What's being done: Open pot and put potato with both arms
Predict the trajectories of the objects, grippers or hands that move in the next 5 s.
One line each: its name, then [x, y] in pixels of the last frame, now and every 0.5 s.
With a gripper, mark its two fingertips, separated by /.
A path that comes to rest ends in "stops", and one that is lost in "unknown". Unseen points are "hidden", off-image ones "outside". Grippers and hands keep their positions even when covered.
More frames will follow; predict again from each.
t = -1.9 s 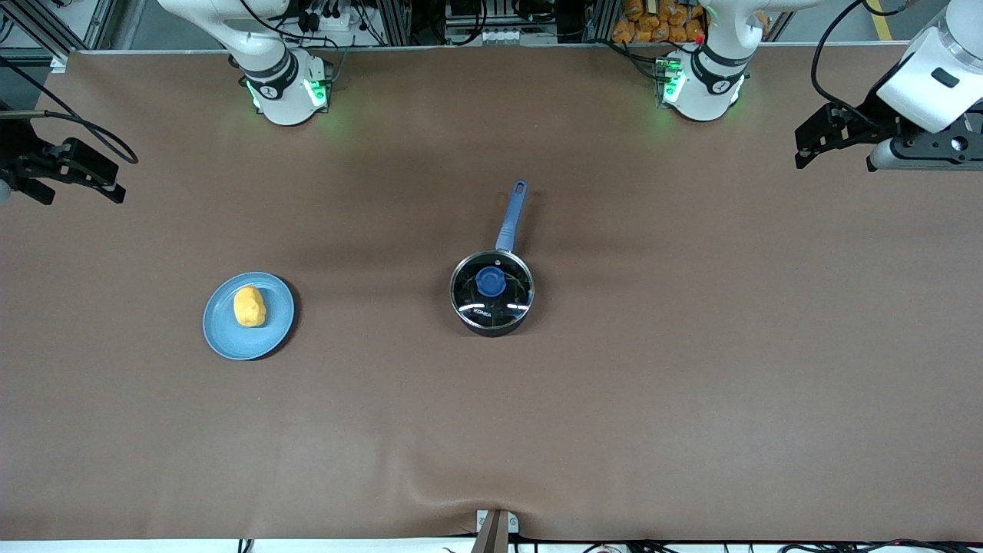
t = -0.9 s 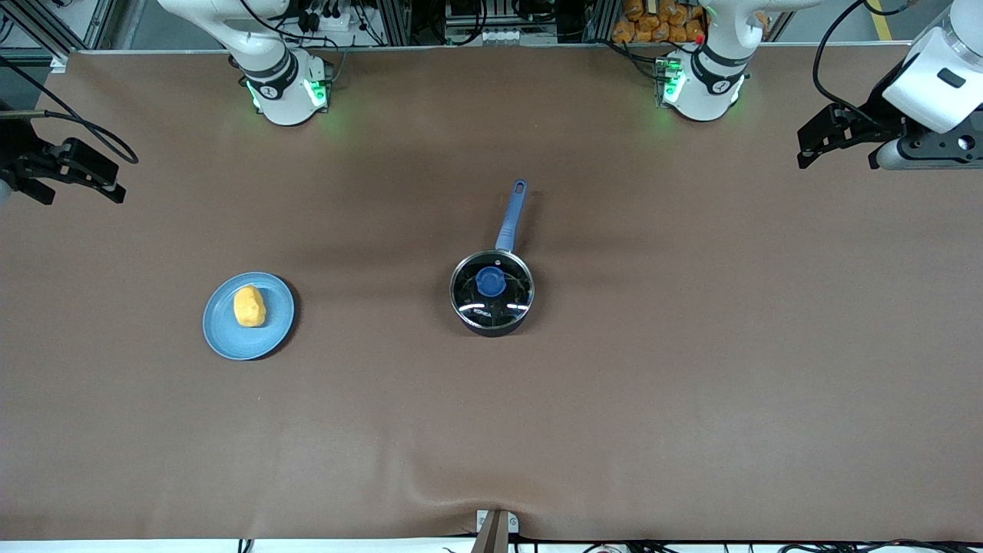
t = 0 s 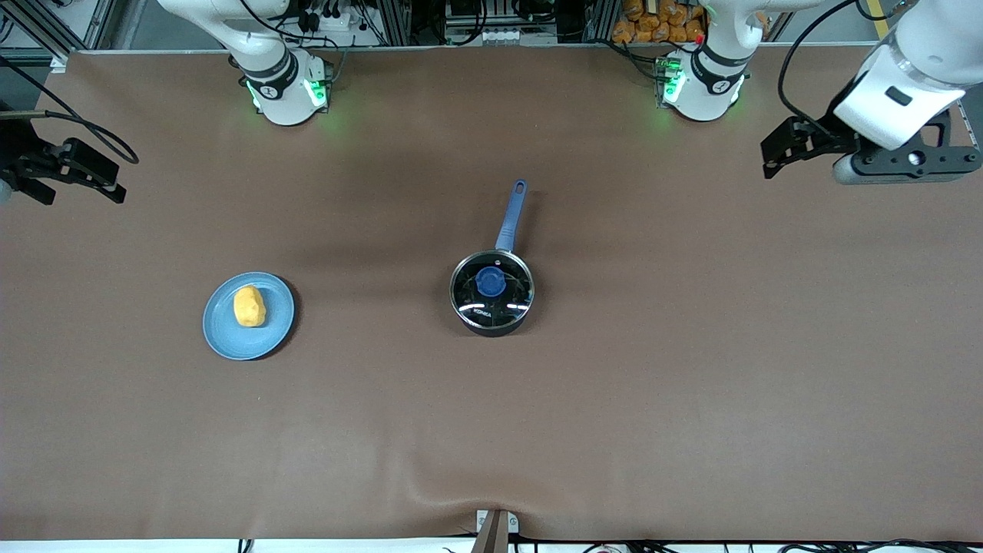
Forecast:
yellow potato: [249, 306] [249, 306] [249, 306] [249, 306] [249, 306] [249, 306] [249, 306] [249, 306] [245, 306] [225, 296] [172, 258]
robot's left gripper: [768, 174]/[832, 172] [715, 194]/[778, 194] [624, 219]/[683, 216] [528, 234]/[581, 226] [491, 257]/[539, 247] [476, 284]/[520, 272] [470, 293]/[513, 281] [465, 287]/[508, 276] stops
robot's right gripper: [55, 199]/[120, 197] [56, 201]/[120, 200] [69, 198]/[132, 196] [112, 232]/[168, 230] [171, 276]/[218, 275] [212, 300]/[254, 300] [215, 309]/[255, 309] [223, 308]/[262, 307] [233, 309]/[261, 308] [223, 303]/[246, 301] [168, 263]/[196, 261]

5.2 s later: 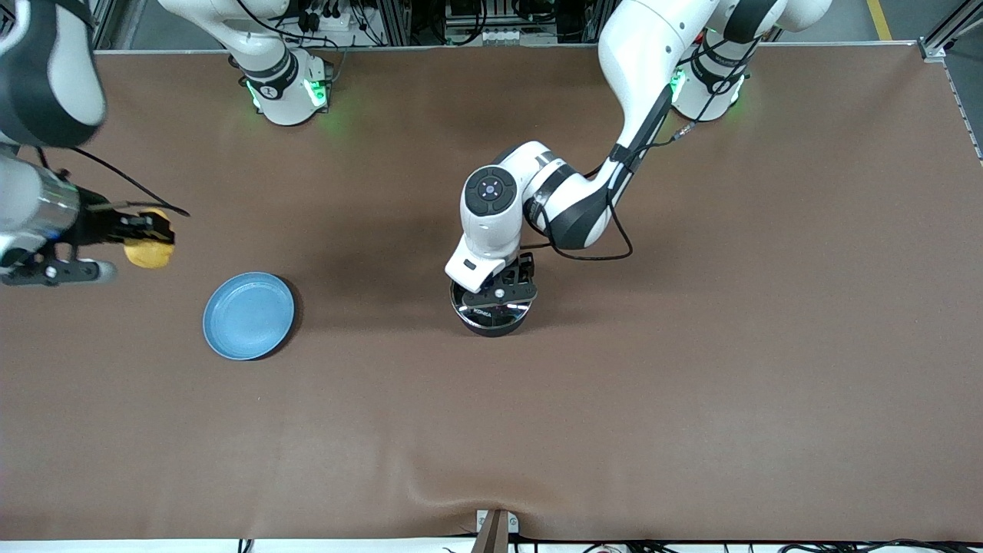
yellow potato: [147, 241] [100, 217] [94, 214] [94, 214] [94, 214] [159, 227] [233, 241] [307, 256] [398, 268] [466, 269] [493, 272]
glass lid with blue knob: [491, 289] [498, 288] [509, 284] [587, 283] [680, 270] [702, 279] [713, 291] [725, 303] stops
robot's left gripper: [474, 285]/[514, 279] [480, 284]/[508, 280] [489, 277]/[519, 272] [571, 273]/[606, 269] [666, 264]/[703, 265] [715, 272]/[749, 275] [722, 283]/[753, 286] [718, 297]/[746, 299] [719, 304]/[746, 306] [717, 303]/[752, 305] [750, 305]/[796, 308]
robot's right gripper: [138, 238]/[168, 236] [88, 213]/[123, 210] [86, 212]/[121, 210] [86, 212]/[121, 210] [86, 212]/[121, 210] [95, 216]/[130, 213] [184, 227]/[220, 224] [290, 254]/[322, 248] [386, 272]/[415, 267] [453, 264]/[480, 261] [484, 269]/[509, 268]

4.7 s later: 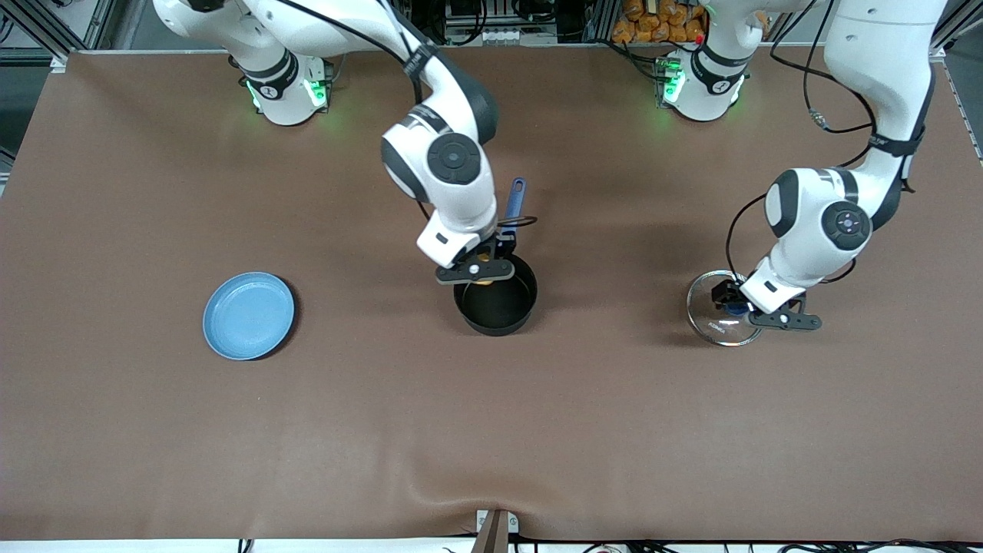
yellow potato: [484, 267] [498, 274] [502, 281] [502, 285] [501, 290] [498, 295] [498, 299] stops
robot's left gripper: [720, 306]/[762, 309] [767, 295]/[817, 297] [800, 265]/[857, 268] [807, 231]/[871, 236] [811, 207]/[875, 212] [821, 197]/[887, 202] [822, 196]/[889, 201] [830, 197]/[896, 201] [832, 197]/[897, 199] [829, 195]/[893, 193] [824, 194]/[889, 193]
robot's right gripper: [467, 265]/[493, 262] [486, 273]/[510, 271] [491, 282]/[515, 280] [490, 285]/[513, 284] [489, 292]/[512, 290] [485, 299]/[509, 297] [484, 299]/[509, 298] [483, 300]/[511, 298] [474, 308]/[503, 307] [435, 265]/[461, 268] [270, 209]/[302, 211]

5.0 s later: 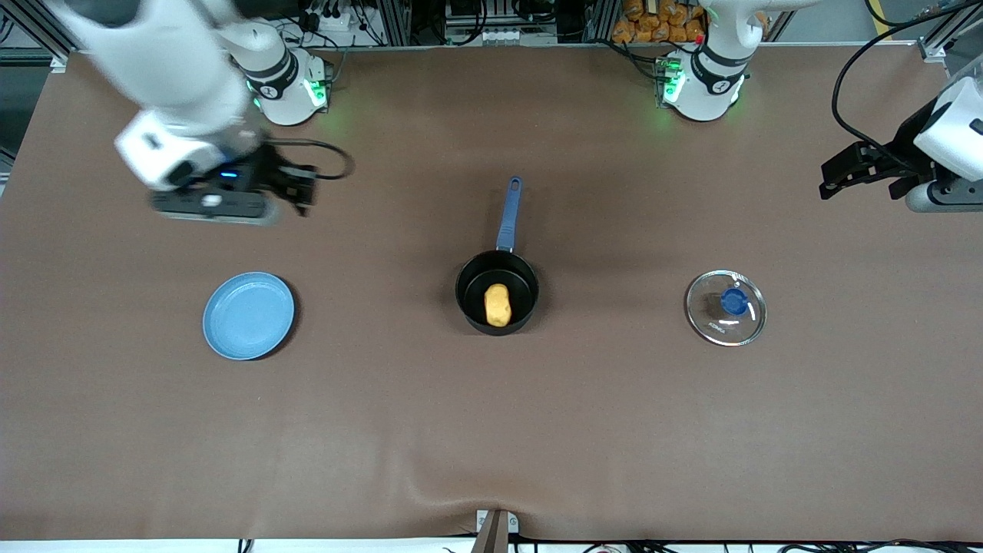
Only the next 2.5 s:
robot's right gripper: [275, 209]/[306, 211] [101, 199]/[166, 196] [73, 201]/[139, 195] [71, 213]/[136, 207] [63, 205]/[123, 204] [63, 204]/[122, 203]

